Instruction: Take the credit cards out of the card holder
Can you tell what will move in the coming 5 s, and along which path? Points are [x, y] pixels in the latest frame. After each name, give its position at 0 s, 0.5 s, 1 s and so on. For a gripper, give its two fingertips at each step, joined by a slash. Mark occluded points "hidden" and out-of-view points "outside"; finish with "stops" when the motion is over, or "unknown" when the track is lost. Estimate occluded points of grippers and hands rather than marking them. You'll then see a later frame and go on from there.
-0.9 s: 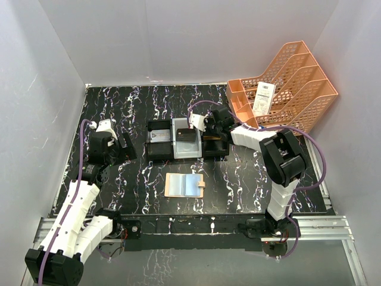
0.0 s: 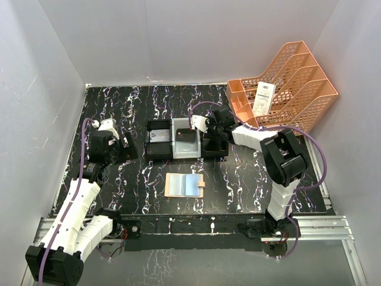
robot's left gripper: [117, 154]/[137, 149] [118, 154]/[138, 149] [121, 155]/[141, 151] [129, 156]/[146, 152] [162, 179]/[173, 175] [168, 187]/[177, 185] [166, 182]/[177, 180] [171, 186]/[179, 185] [174, 186]/[179, 185] [175, 186]/[179, 185] [179, 185]/[183, 184]
robot's right gripper: [210, 134]/[212, 128] [209, 122]/[214, 112] [210, 130]/[224, 127] [202, 158]/[212, 164] [192, 178]/[199, 180] [193, 186]/[200, 188] [194, 186]/[198, 188] [194, 186]/[198, 188] [198, 185]/[203, 187] [199, 187]/[202, 188] [197, 187]/[199, 188]

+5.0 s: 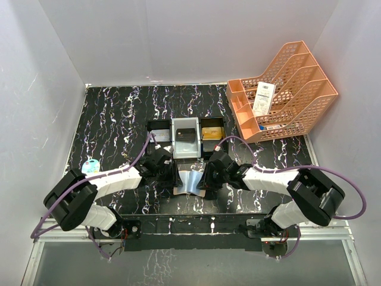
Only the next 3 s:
robot's left gripper: [179, 185]/[183, 184] [183, 187]/[187, 186] [164, 175]/[173, 174] [137, 158]/[159, 156] [111, 152]/[136, 149] [95, 137]/[117, 130] [72, 128]/[96, 116]
robot's right gripper: [197, 187]/[199, 188] [195, 187]/[198, 188] [194, 166]/[205, 167] [214, 138]/[236, 135] [241, 119]/[263, 121] [235, 103]/[257, 103] [240, 93]/[264, 92]

